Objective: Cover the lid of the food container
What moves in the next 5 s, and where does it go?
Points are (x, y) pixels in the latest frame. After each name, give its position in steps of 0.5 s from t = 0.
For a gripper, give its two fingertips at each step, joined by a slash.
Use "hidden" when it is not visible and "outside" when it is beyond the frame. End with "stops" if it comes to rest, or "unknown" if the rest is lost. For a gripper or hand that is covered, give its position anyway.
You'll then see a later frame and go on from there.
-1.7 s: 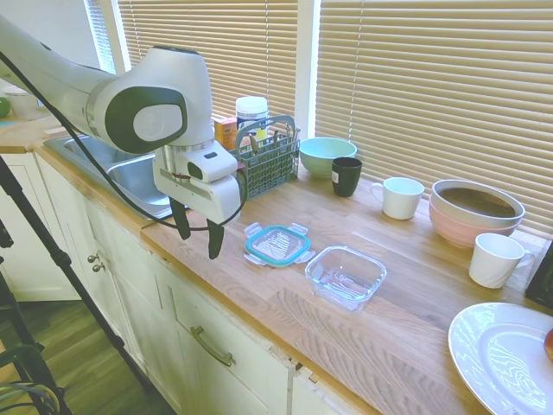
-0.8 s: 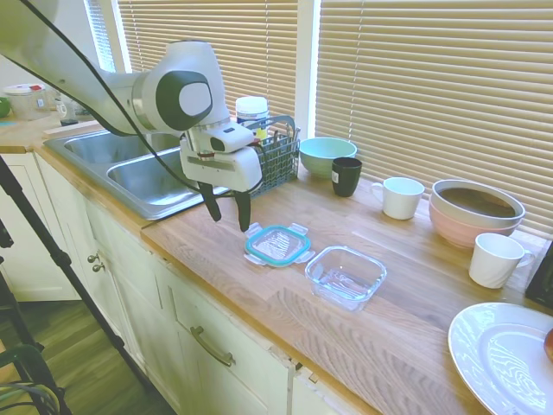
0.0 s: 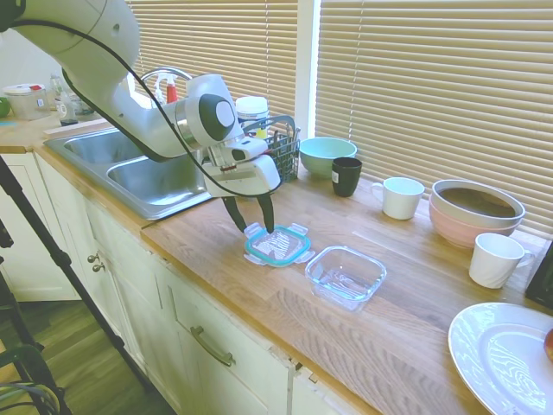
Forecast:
clear lid with teal rim: (277, 245) (277, 245) (277, 245) (277, 245) (280, 246) (284, 248) (288, 250) (283, 248) (271, 236) (262, 219) (268, 216)
gripper: (270, 227)/(246, 227) (275, 224)/(251, 226) (277, 225)/(253, 228) (276, 226)/(252, 229) (275, 227)/(252, 230) (270, 231)/(257, 233) (267, 235)/(262, 235) (263, 233)/(263, 233) (252, 209)/(252, 209) (249, 185)/(249, 185) (257, 182)/(257, 182)

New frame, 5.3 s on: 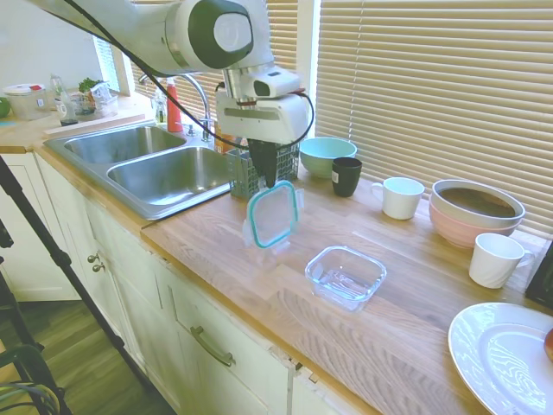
clear lid with teal rim: (272, 214) (288, 218) (298, 223) (306, 231) (314, 235) (325, 236) (341, 239) (349, 248) (351, 257) (350, 261) (350, 264)
gripper: (268, 181)/(268, 181) (288, 184)/(288, 184) (298, 189)/(298, 189) (308, 198)/(308, 198) (318, 205)/(318, 205) (344, 209)/(344, 209) (365, 204)/(365, 204) (386, 235)/(386, 235) (383, 254)/(383, 254) (389, 281)/(389, 281) (385, 282)/(385, 282)

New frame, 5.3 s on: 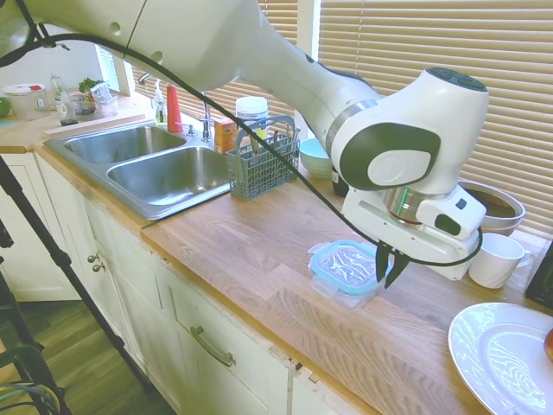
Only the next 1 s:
gripper: (383, 280)/(383, 280) (387, 280)/(385, 278) (404, 274)/(385, 264)

